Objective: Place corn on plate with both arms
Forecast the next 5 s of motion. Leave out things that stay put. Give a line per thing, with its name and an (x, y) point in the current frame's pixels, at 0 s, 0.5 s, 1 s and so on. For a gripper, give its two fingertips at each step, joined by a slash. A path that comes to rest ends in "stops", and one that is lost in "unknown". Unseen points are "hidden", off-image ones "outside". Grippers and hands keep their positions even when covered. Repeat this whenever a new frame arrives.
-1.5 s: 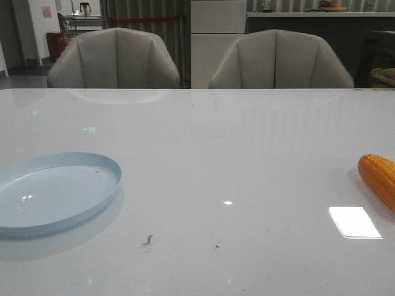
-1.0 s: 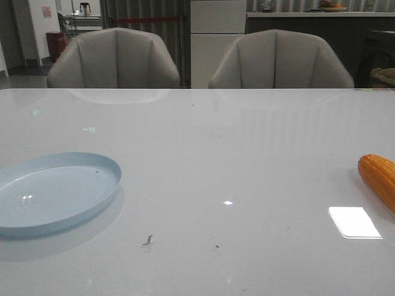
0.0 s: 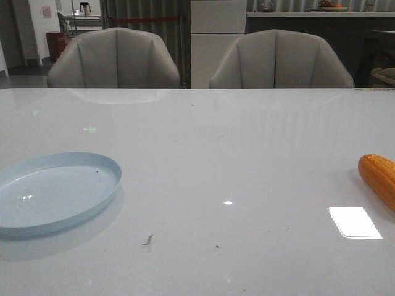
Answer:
light blue plate: (49, 193) (49, 193) (49, 193) (49, 193) (49, 193) (49, 193) (47, 192) (45, 190) (58, 175) (118, 115) (158, 120)
robot's left gripper: outside outside outside outside outside outside outside outside outside (54, 97)/(62, 94) (141, 116)/(148, 113)

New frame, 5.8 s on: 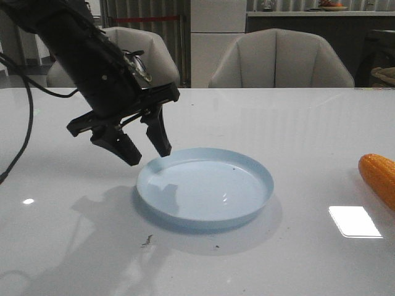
orange corn cob: (393, 183) (393, 183) (393, 183) (393, 183) (394, 183) (379, 147) (292, 117) (232, 162) (225, 182) stops
robot's left gripper: (143, 165)/(167, 158) (106, 81)/(130, 78) (18, 14)/(46, 15) outside outside outside outside outside outside outside outside
robot's right gripper: outside outside outside (376, 137)/outside (378, 188)/outside (367, 155)/outside (260, 87)/(286, 85) (210, 164)/(236, 157) (199, 163)/(231, 154) (251, 26)/(287, 29) outside

